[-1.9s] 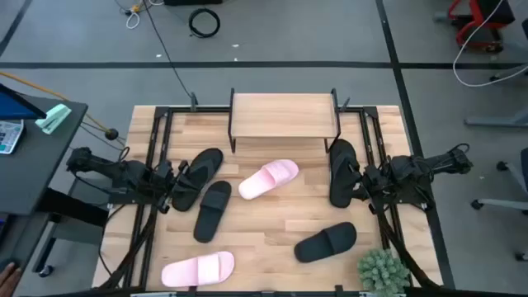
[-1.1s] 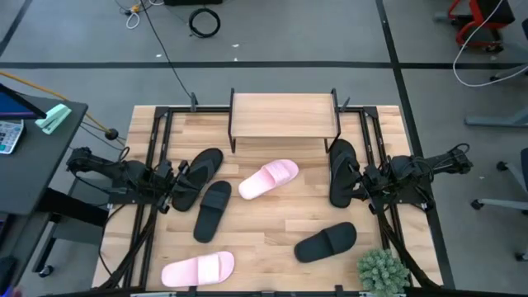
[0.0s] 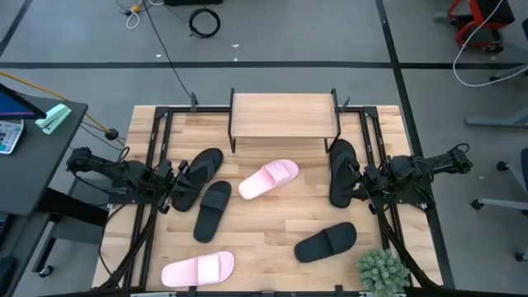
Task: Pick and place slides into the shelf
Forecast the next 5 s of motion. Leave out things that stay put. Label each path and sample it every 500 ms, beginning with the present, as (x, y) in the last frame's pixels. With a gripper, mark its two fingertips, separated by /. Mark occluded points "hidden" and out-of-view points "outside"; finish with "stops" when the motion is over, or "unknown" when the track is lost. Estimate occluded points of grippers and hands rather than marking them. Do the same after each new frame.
black slide sandal: (212, 211) (212, 211) (212, 211) (212, 211) (212, 211) (212, 211) (213, 211) (215, 211) (236, 158) (249, 120) (248, 113)
robot's left gripper: (199, 191)/(199, 192) (200, 191)/(199, 193) (199, 189)/(198, 191) (189, 172)/(188, 174) (209, 191)/(209, 195) (216, 204)/(214, 212) (218, 198)/(216, 207) (223, 197)/(223, 198) (246, 139)/(247, 140) (247, 98)/(248, 99) (249, 99)/(249, 99)

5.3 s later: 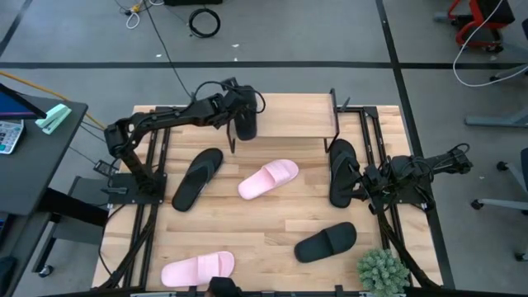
robot's left gripper: (246, 97)/(246, 98) (242, 93)/(244, 98) (241, 90)/(244, 99) (239, 84)/(242, 94) (238, 87)/(242, 95) (238, 90)/(241, 99) (239, 101)/(241, 113) (244, 113)/(246, 124) (251, 133)/(253, 144) stops
robot's right gripper: (340, 196)/(337, 191) (339, 195)/(336, 190) (341, 193)/(338, 188) (337, 178)/(336, 173) (331, 182)/(330, 177) (331, 182)/(330, 177) (331, 182)/(330, 177) (326, 189)/(325, 184) (315, 212)/(316, 208) (319, 246)/(321, 242) (327, 252)/(330, 248)

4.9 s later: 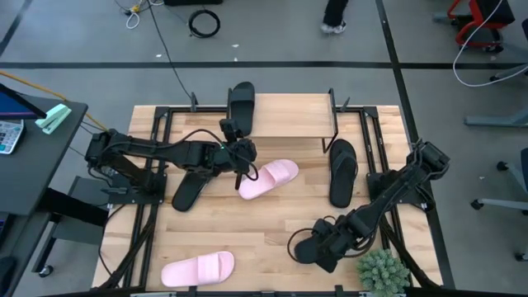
black slide sandal: (326, 243) (338, 238) (340, 238) (340, 238) (340, 238) (340, 236) (341, 234) (343, 229) (319, 224) (296, 166) (282, 116)
black flip-flop: (342, 173) (342, 171) (341, 170) (341, 170) (341, 170) (341, 169) (341, 167) (341, 162) stops
robot's left gripper: (249, 130)/(251, 140) (249, 130)/(251, 140) (249, 130)/(251, 140) (248, 130)/(251, 140) (247, 127)/(251, 136) (245, 122)/(249, 131) (245, 121)/(249, 131) (245, 122)/(249, 131) (246, 122)/(249, 131) (238, 116)/(241, 123) (219, 100)/(223, 107)
robot's right gripper: (326, 252)/(328, 248) (343, 239)/(346, 235) (340, 246)/(342, 241) (342, 240)/(343, 235) (344, 235)/(346, 229) (347, 231)/(350, 222) (342, 226)/(344, 217) (341, 216)/(343, 210) (318, 222)/(318, 221) (295, 141)/(295, 140) (277, 93)/(278, 93)

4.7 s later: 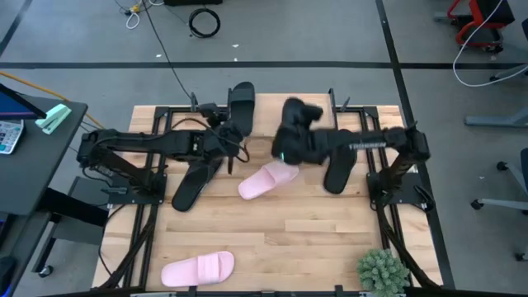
black slide sandal: (290, 130) (277, 107) (268, 104) (268, 105) (267, 105) stops
robot's left gripper: (229, 110)/(233, 117) (213, 99)/(218, 105) (212, 98)/(217, 104) (213, 99)/(217, 104) (213, 99)/(217, 104) (213, 99)/(217, 104) (213, 99)/(217, 104) (213, 100)/(216, 104) (213, 100)/(216, 103) (214, 100)/(216, 104) (239, 158)/(238, 162)
robot's right gripper: (296, 115)/(296, 115) (277, 88)/(277, 87) (269, 89)/(269, 89) (268, 93)/(269, 91) (267, 95)/(270, 89) (261, 101)/(264, 94) (291, 99)/(291, 98) (288, 98)/(288, 98) (278, 100)/(278, 100) (282, 100)/(282, 100) (297, 138)/(297, 138)

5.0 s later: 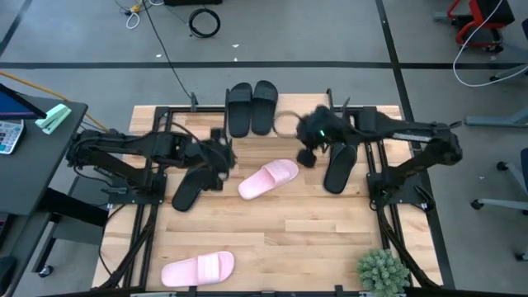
pink slide sandal: (269, 179) (269, 179) (272, 175) (274, 172) (279, 171) (290, 155) (295, 127) (293, 110) (290, 111) stops
robot's left gripper: (239, 158)/(238, 162) (268, 174)/(264, 181) (279, 165)/(275, 173) (277, 164)/(277, 164) (279, 168)/(279, 168) (290, 158)/(290, 158) (294, 114)/(294, 114) (290, 99)/(290, 99) (285, 100)/(286, 101) (284, 97)/(286, 104) (275, 128)/(275, 136)
robot's right gripper: (297, 138)/(297, 138) (320, 181)/(320, 181) (321, 187)/(321, 187) (320, 185)/(320, 185) (320, 185)/(320, 185) (320, 185)/(320, 185) (320, 185)/(320, 185) (321, 185)/(321, 185) (321, 185)/(322, 185) (321, 185)/(322, 185) (320, 199)/(320, 199)

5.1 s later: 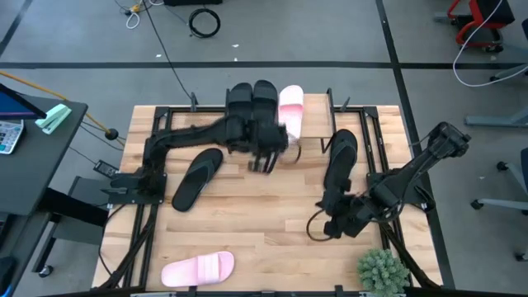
pink slide sandal: (199, 270) (199, 270) (199, 270) (199, 270) (207, 268) (226, 257) (230, 254) (234, 252) (253, 247) (263, 245) (263, 245)
robot's left gripper: (270, 140)/(269, 147) (243, 210)/(240, 218) (208, 249)/(210, 258) (188, 279)/(193, 286) (197, 274)/(202, 278) (226, 256)/(230, 261) (232, 267)/(235, 271) (230, 257)/(230, 258) (262, 248)/(264, 251) (267, 256)/(268, 259) (279, 251)/(280, 253)
robot's right gripper: (315, 205)/(315, 204) (307, 214)/(307, 213) (306, 210)/(306, 210) (304, 206)/(304, 206) (304, 207)/(304, 207) (305, 208)/(305, 208) (309, 226)/(309, 226) (301, 244)/(301, 244) (277, 256)/(277, 252) (293, 265)/(294, 255) (289, 259)/(289, 250)

